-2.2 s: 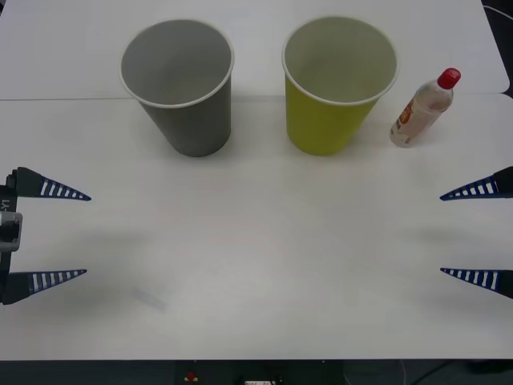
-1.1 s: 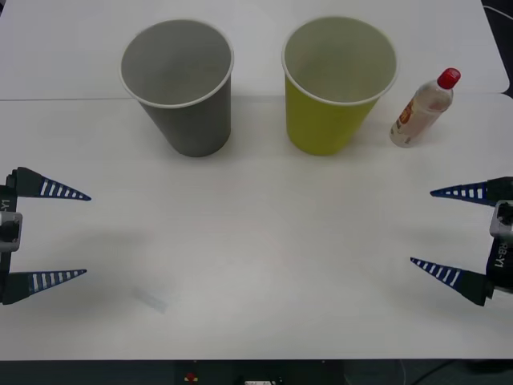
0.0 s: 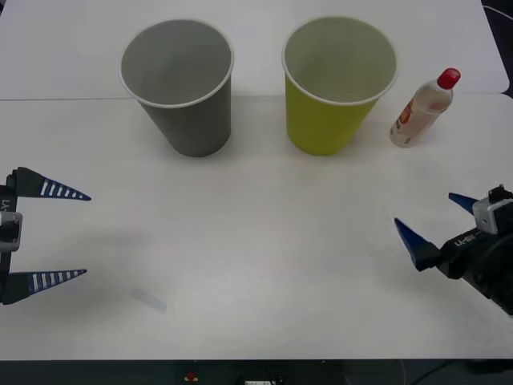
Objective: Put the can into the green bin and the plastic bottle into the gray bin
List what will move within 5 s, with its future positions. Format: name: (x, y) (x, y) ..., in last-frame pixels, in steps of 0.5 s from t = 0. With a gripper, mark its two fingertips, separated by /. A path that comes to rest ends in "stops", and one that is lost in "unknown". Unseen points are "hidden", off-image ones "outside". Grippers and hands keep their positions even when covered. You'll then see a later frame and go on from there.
clear plastic bottle with red cap: (423, 110) (423, 110) (423, 110) (423, 110) (423, 110) (423, 110) (424, 110) (427, 108) (427, 105) (432, 106) (446, 118)
robot's right gripper: (400, 221)/(449, 197) (399, 202)/(449, 191) (396, 179)/(444, 171) (396, 160)/(444, 155) (395, 135)/(443, 132) (397, 116)/(445, 115) (399, 107)/(447, 107) (410, 107)/(431, 106) (414, 106)/(426, 105) (419, 104)/(430, 103) (436, 112)/(448, 110)

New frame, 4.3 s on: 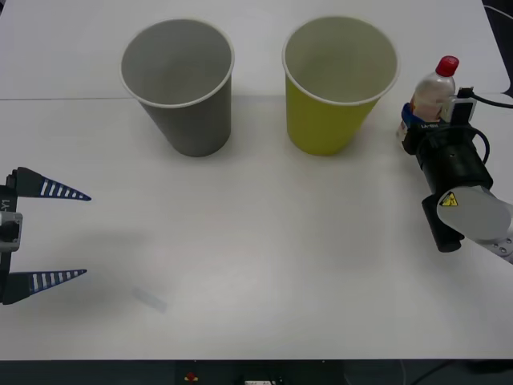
clear plastic bottle with red cap: (427, 103) (442, 114) (456, 125) (452, 126) (437, 119) (421, 113) (377, 79) (327, 43) (273, 20) (222, 11) (176, 10)
robot's right gripper: (415, 104)/(426, 103) (431, 108)/(442, 106) (440, 125)/(453, 120) (444, 148)/(455, 141) (438, 157)/(449, 150) (404, 131)/(415, 123) (353, 93)/(362, 82) (308, 53)/(317, 42) (257, 20)/(266, 11) (200, 4)/outside (154, 4)/outside

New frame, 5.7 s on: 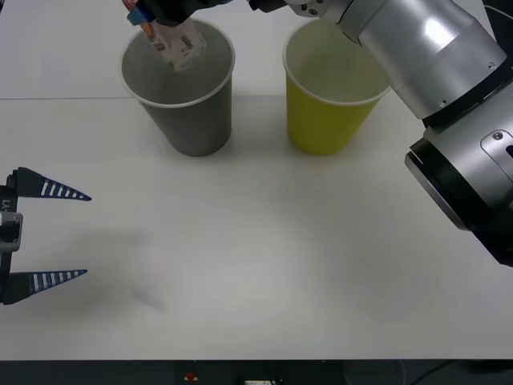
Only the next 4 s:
clear plastic bottle with red cap: (159, 15) (179, 85) stops
robot's right gripper: (129, 12)/outside (129, 8)/outside (179, 1)/outside (250, 25)/outside (331, 83)/(351, 20) (400, 143)/(410, 73) (436, 191)/(442, 120) (449, 239)/(450, 167) (450, 262)/(448, 190)

